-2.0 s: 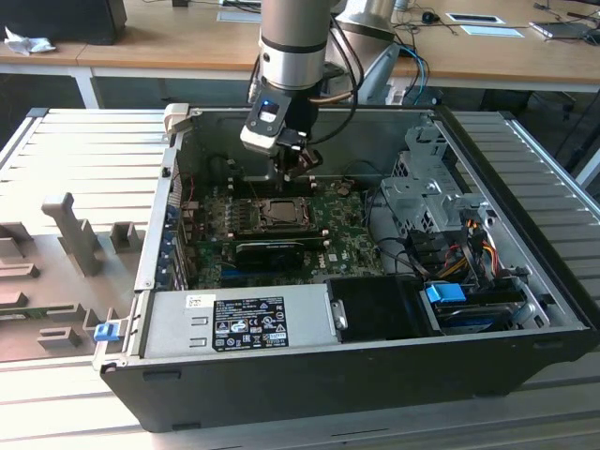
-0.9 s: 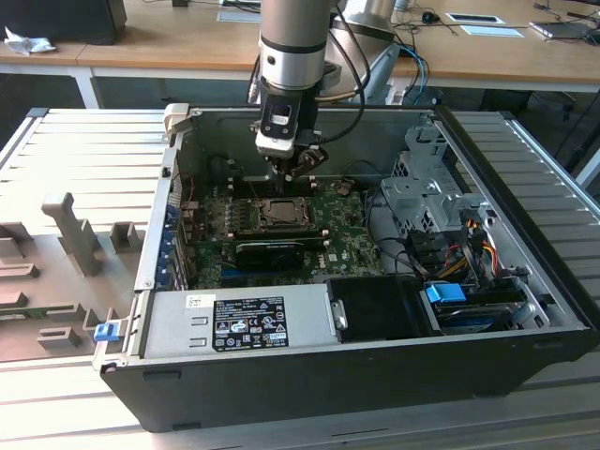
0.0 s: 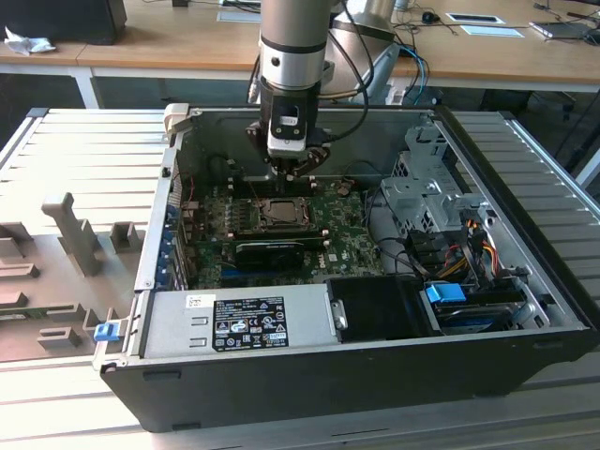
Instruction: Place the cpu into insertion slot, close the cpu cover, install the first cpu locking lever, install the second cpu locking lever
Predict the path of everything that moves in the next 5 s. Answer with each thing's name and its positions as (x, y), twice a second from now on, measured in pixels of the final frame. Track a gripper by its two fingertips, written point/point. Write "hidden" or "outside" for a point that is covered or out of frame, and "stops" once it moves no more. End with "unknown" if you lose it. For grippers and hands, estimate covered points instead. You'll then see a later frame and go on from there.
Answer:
gripper: (286, 197)/(285, 197) (286, 197)/(285, 197) (286, 197)/(285, 197) (285, 198)/(285, 198) (285, 198)/(285, 198) (285, 198)/(285, 198) (283, 197)/(282, 197) (283, 196)/(282, 196) (276, 192)/(276, 192) (268, 193)/(268, 193) (258, 194)/(258, 194)

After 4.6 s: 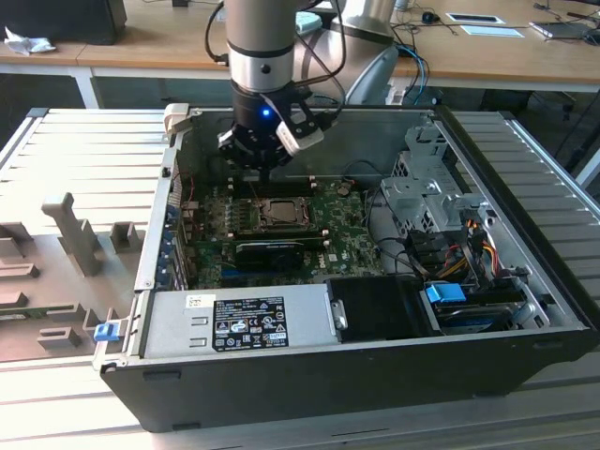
metal cpu locking lever: (254, 189) (254, 189) (254, 189) (254, 189) (254, 189) (254, 189) (256, 189) (261, 189) (266, 189) (272, 189) (276, 189)
gripper: (266, 193)/(265, 193) (256, 194)/(256, 194) (244, 195)/(243, 195) (238, 192)/(238, 192) (237, 187)/(237, 187) (238, 185)/(237, 185) (241, 185)/(241, 185) (244, 185)/(244, 185) (247, 185)/(247, 185) (254, 185)/(254, 185) (263, 185)/(262, 185)

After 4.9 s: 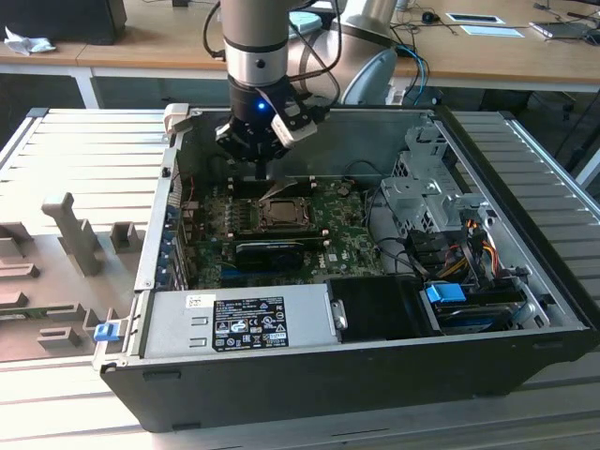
gripper: (262, 185)/(261, 185) (268, 185)/(267, 185) (268, 185)/(268, 185) (269, 185)/(268, 185) (270, 185)/(269, 186) (271, 185)/(271, 185) (272, 184)/(271, 184) (272, 185)/(271, 185) (272, 186)/(272, 186) stops

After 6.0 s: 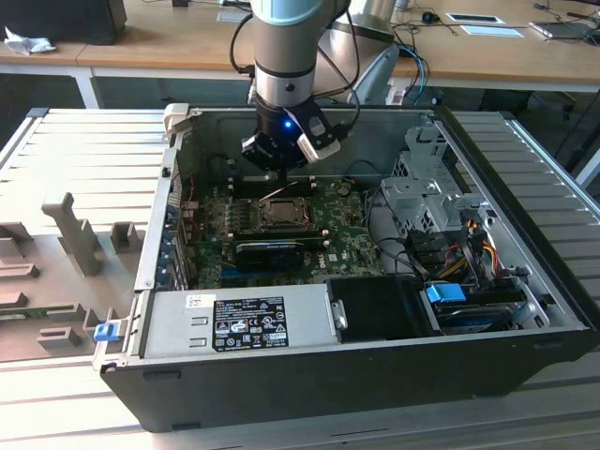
gripper: (282, 191)/(282, 191) (284, 193)/(284, 193) (287, 195)/(287, 195) (290, 197)/(289, 197) (291, 199)/(291, 199) stops

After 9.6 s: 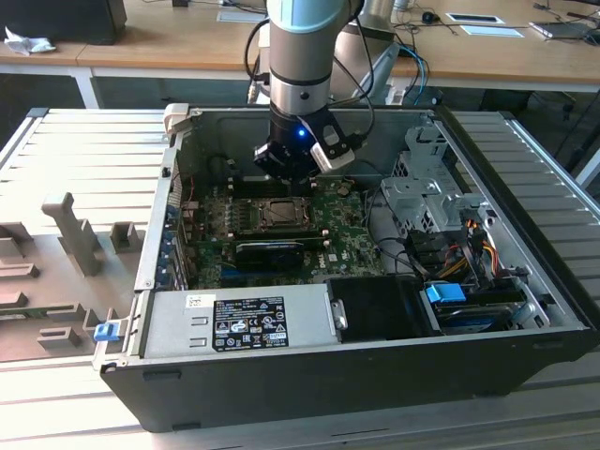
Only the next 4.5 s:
gripper: (295, 202)/(294, 202) (295, 199)/(295, 199) (296, 203)/(295, 203) (296, 200)/(296, 200) (297, 203)/(297, 204) (298, 210)/(298, 210) (299, 211)/(298, 212) stops

